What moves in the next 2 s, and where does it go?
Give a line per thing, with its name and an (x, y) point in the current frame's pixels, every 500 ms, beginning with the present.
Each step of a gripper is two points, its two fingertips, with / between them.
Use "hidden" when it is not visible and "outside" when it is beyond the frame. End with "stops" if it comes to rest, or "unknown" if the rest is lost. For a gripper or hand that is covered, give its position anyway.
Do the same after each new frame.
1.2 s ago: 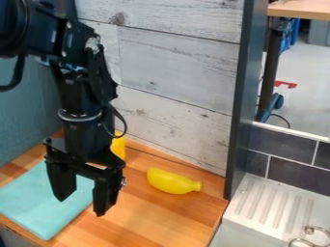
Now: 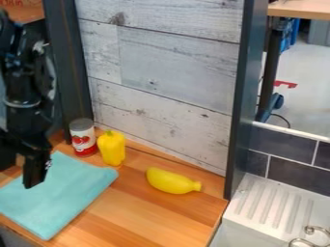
light blue cloth: (53, 192) (53, 192) (53, 192) (71, 208) (106, 224)
black robot gripper: (1, 170)/(31, 187) (11, 179)/(38, 196) (22, 189)/(46, 204) (47, 213)/(71, 227) (87, 236)/(114, 245)

